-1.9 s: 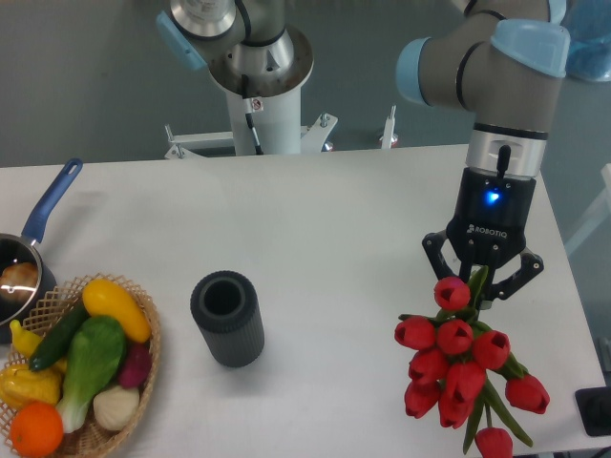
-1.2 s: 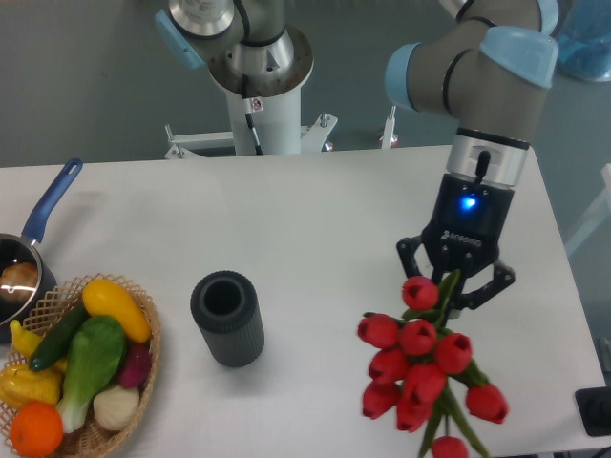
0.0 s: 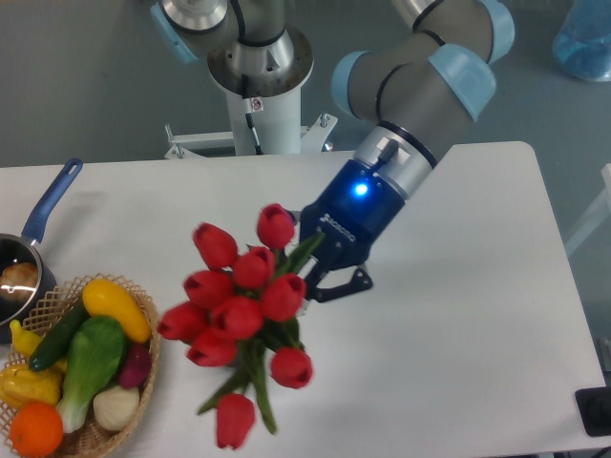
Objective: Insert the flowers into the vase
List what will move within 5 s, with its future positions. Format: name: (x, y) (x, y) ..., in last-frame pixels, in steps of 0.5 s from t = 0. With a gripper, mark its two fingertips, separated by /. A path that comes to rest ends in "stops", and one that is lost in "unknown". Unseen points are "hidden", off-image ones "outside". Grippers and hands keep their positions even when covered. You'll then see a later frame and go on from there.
red tulip bouquet: (244, 317) (188, 289) (167, 267) (176, 268) (185, 269) (192, 275) (194, 283) (195, 288) (194, 290) (199, 291) (203, 291)
gripper: (275, 317)/(265, 308) (230, 302)/(221, 292) (199, 289)/(190, 279) (204, 277)/(196, 267) (202, 281)/(194, 270) (206, 287)/(198, 277) (208, 293)/(200, 283) (209, 299)/(201, 287) (209, 303)/(200, 291) (214, 302)/(206, 290) (218, 304)/(210, 293)

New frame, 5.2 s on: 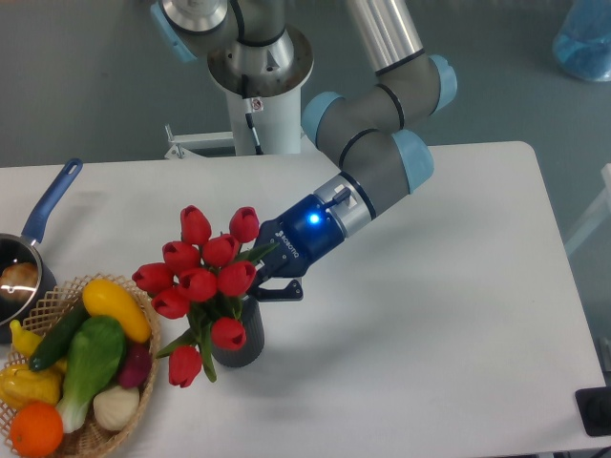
gripper: (220, 304)/(212, 293) (221, 308)/(213, 297) (224, 305)/(216, 293) (226, 304)/(217, 292) (228, 303)/(220, 291) (227, 304)/(217, 289) (229, 306)/(217, 289) (234, 310)/(215, 284) (242, 316)/(215, 278) (257, 318)/(221, 270) (297, 313)/(256, 270)

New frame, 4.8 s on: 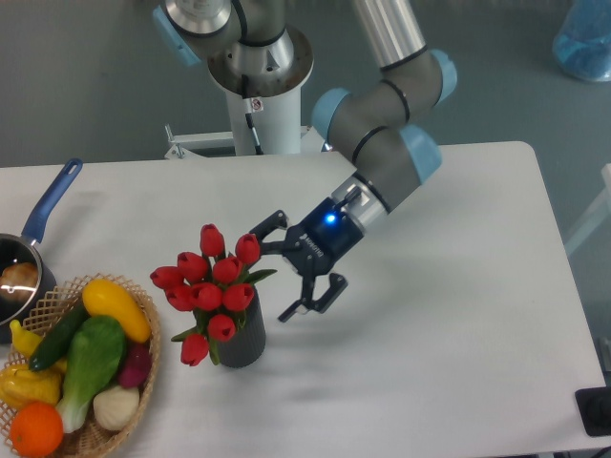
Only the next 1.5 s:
gripper: (277, 320)/(240, 275) (352, 286)/(302, 251) (471, 206)/(401, 201) (543, 158)/(473, 165)

